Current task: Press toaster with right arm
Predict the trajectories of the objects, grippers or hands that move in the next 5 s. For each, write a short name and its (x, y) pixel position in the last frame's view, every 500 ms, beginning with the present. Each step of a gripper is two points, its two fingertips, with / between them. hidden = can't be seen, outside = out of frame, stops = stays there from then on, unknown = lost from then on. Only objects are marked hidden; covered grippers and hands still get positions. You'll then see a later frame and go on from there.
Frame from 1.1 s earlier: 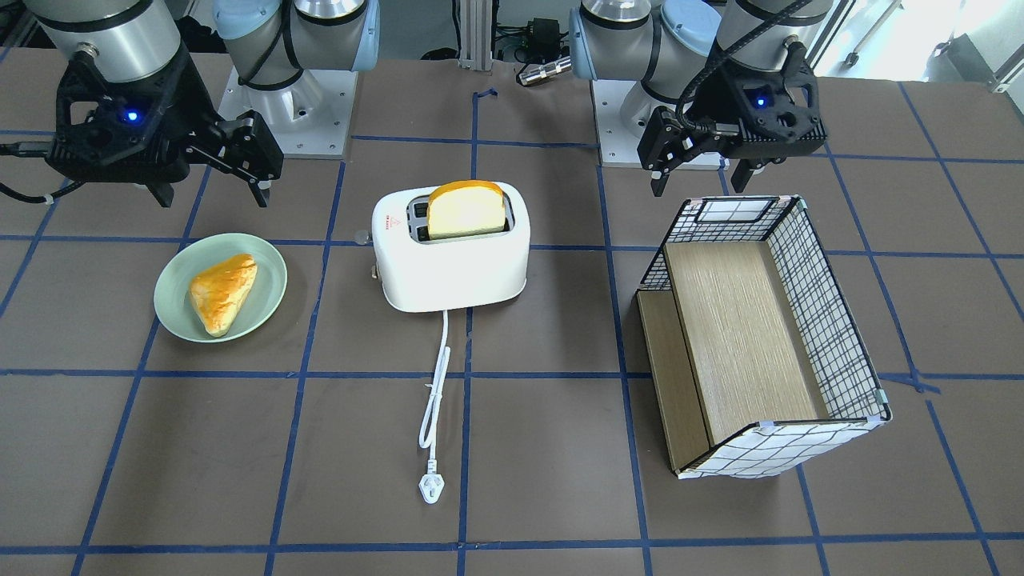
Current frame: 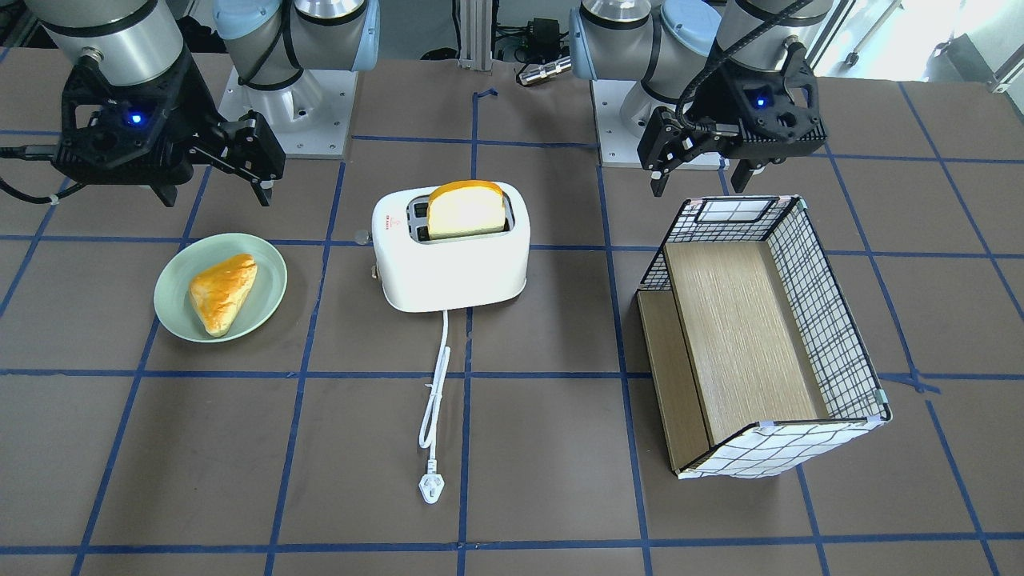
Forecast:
robot's right gripper: (265, 201)/(178, 201) (270, 194)/(185, 193) (287, 192)/(206, 192) (324, 189)/(257, 191) (320, 178)/(316, 178) (346, 191)/(346, 191) (355, 210)/(354, 210) (357, 229)/(356, 229) (361, 237)/(361, 237) stops

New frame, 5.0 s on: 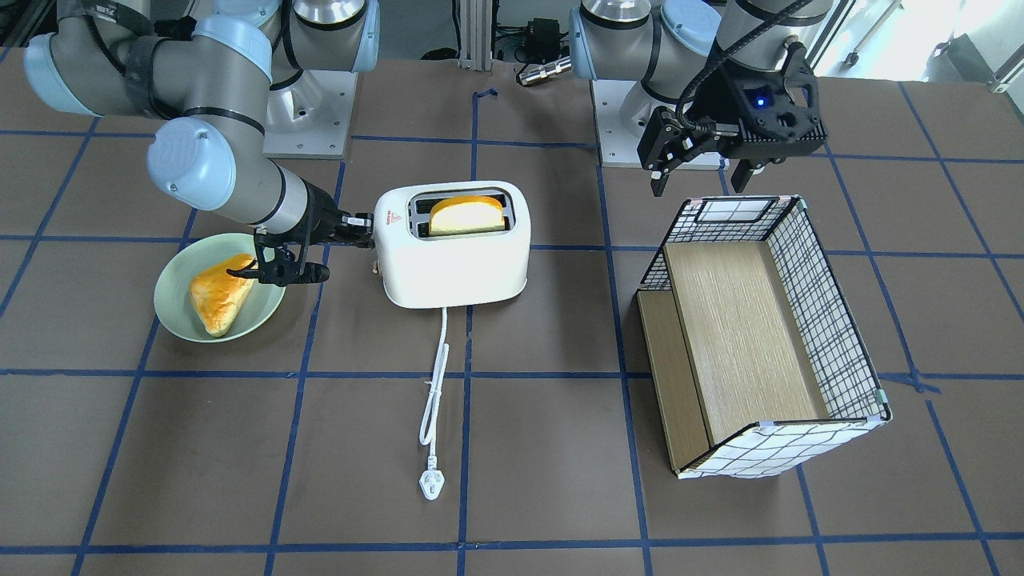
robot's right gripper: (365, 241)/(365, 241) (368, 243)/(368, 243) (369, 245)/(368, 245) (358, 249)/(358, 249) (336, 240)/(336, 240) (279, 227)/(279, 227) (250, 233)/(236, 232) (246, 259)/(166, 254) (249, 247)/(161, 241) (259, 214)/(173, 210) (257, 215)/(170, 213)

